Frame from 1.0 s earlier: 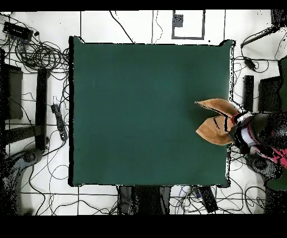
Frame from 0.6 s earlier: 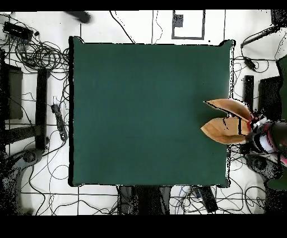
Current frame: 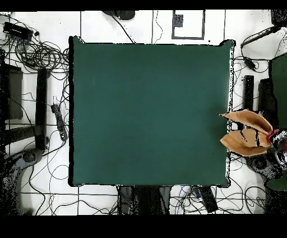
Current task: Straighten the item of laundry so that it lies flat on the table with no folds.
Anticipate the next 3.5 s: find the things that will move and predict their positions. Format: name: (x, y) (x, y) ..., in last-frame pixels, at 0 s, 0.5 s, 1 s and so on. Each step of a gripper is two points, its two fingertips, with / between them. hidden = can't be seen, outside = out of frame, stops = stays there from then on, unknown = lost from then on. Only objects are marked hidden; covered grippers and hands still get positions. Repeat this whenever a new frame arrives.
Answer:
tan cloth: (247, 133) (249, 135) (244, 131) (231, 126) (206, 117) (201, 108) (199, 104) (197, 108)
robot gripper: (265, 134)/(265, 137) (269, 136)/(268, 140) (262, 132)/(261, 136) (246, 127)/(245, 131) (219, 116)/(218, 120) (214, 107)/(213, 111) (210, 105)/(209, 108) (206, 106)/(205, 110)

